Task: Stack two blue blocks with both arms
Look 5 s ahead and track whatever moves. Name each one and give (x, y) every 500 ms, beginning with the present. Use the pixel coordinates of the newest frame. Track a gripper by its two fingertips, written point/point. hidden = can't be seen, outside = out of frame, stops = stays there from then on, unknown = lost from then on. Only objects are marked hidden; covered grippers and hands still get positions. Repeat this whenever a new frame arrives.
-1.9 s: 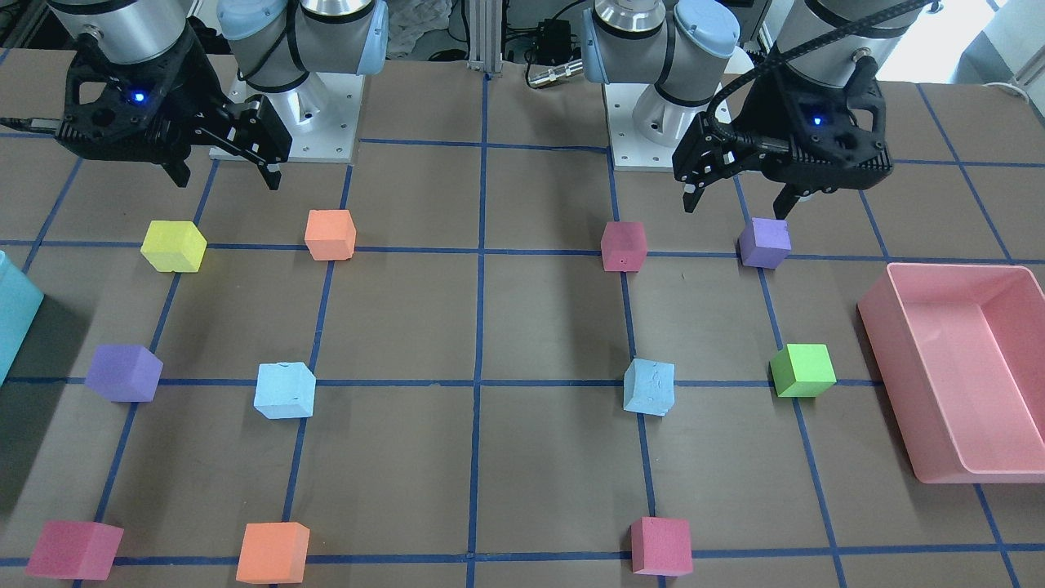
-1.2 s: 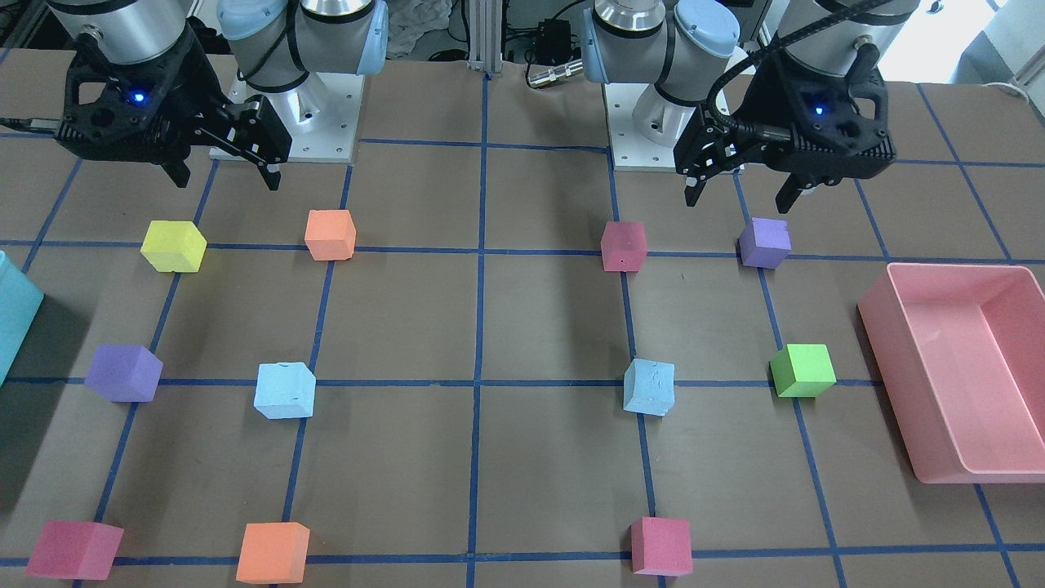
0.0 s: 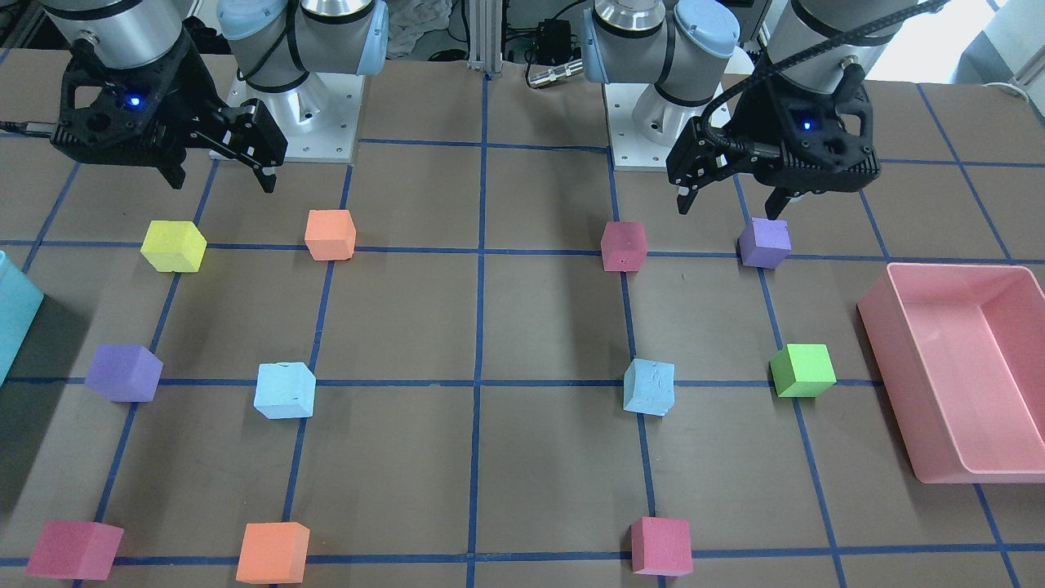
light blue block: (284, 390) (284, 390) (284, 390) (284, 390) (284, 391) (283, 392) (298, 399) (370, 422) (431, 442) (456, 450) (465, 452)
robot's left gripper: (761, 233)/(681, 228) (739, 306)/(665, 301) (710, 360)/(644, 356) (678, 380)/(619, 375) (667, 381)/(611, 373) (665, 384)/(619, 377) (669, 398)/(621, 392) (669, 397)/(621, 394) (665, 390)/(617, 389) (659, 384)/(618, 383) (658, 392)/(626, 391)
robot's right gripper: (268, 186)/(184, 183) (268, 211)/(186, 207) (265, 327)/(188, 324) (285, 365)/(214, 369) (303, 380)/(238, 384) (308, 389)/(251, 393) (302, 396)/(262, 400) (368, 413)/(325, 415) (457, 441)/(416, 440) (486, 451)/(447, 451) (488, 455)/(451, 455)

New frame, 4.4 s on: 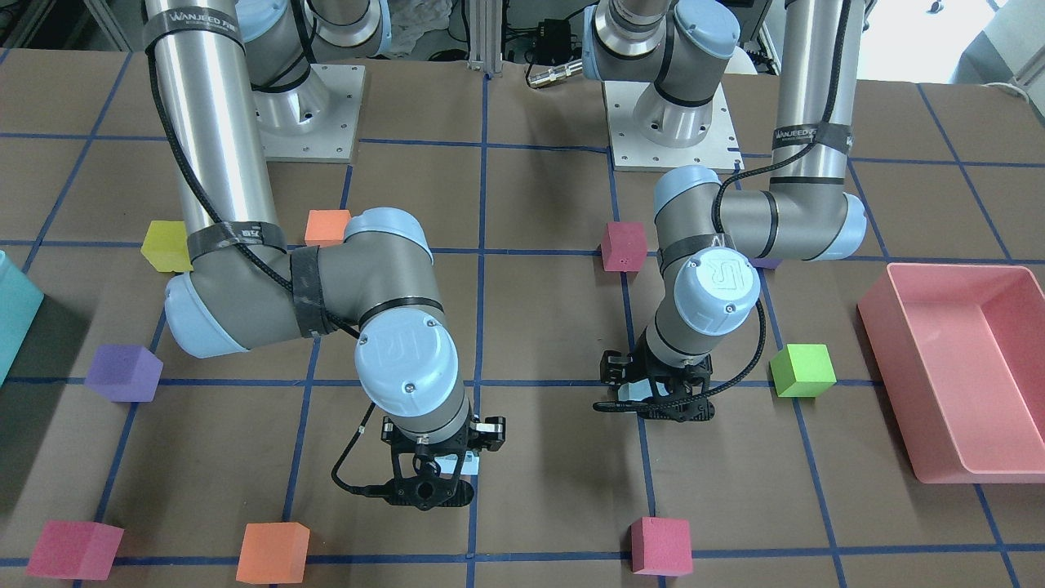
light blue block: (647, 384) (644, 398) (642, 412) (643, 420) (593, 429) (523, 431) (477, 432) (472, 438) stops
robot's left gripper: (660, 385)/(617, 383) (658, 389)/(625, 388) (658, 410)/(624, 410) (660, 421)/(625, 421) (638, 430)/(600, 433) (546, 429)/(506, 432) (513, 426)/(475, 428) (503, 435)/(465, 437) (496, 437)/(459, 438) (496, 431)/(438, 432) (540, 418)/(468, 415)
robot's right gripper: (484, 449)/(444, 449) (489, 455)/(450, 455) (500, 453)/(437, 453) (459, 439)/(389, 436) (347, 356)/(267, 356) (272, 266)/(191, 263) (262, 224)/(178, 220) (276, 205)/(194, 202) stops

